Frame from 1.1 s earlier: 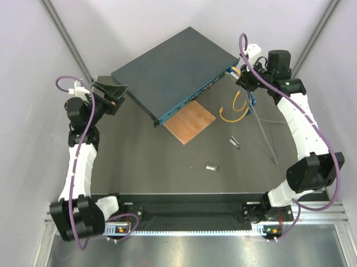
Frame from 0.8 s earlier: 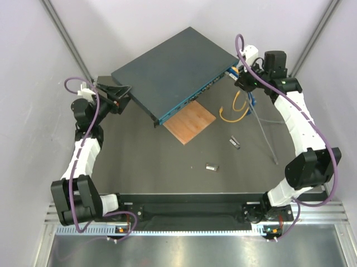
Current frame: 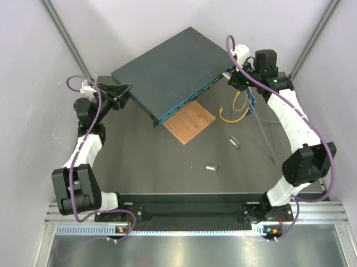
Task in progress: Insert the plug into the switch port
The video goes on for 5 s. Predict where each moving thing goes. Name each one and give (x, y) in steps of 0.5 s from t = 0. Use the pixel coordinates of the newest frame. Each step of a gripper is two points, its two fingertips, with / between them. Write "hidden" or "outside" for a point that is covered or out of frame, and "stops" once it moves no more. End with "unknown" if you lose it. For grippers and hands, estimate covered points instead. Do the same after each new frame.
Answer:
robot's right gripper: (230, 81)/(230, 81) (229, 82)/(229, 82) (227, 85)/(227, 85) (227, 84)/(227, 84) (226, 84)/(227, 84) (225, 85)/(225, 84) (225, 83)/(225, 83) (225, 82)/(225, 82) (224, 81)/(224, 81) (222, 80)/(222, 80) (219, 79)/(222, 77)

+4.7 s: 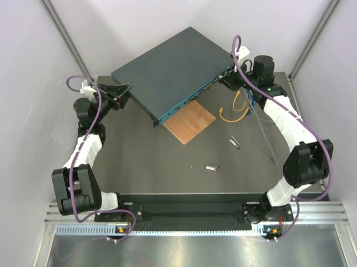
robot's right gripper: (220, 79)/(220, 79) (219, 82)/(228, 75) (230, 79)/(235, 75) (229, 81)/(232, 79) (226, 81)/(229, 79) (223, 79)/(226, 77) (222, 78)/(225, 76) (221, 78)/(224, 76) (220, 78)/(222, 77) (220, 79)/(222, 77) (219, 88)/(223, 84)

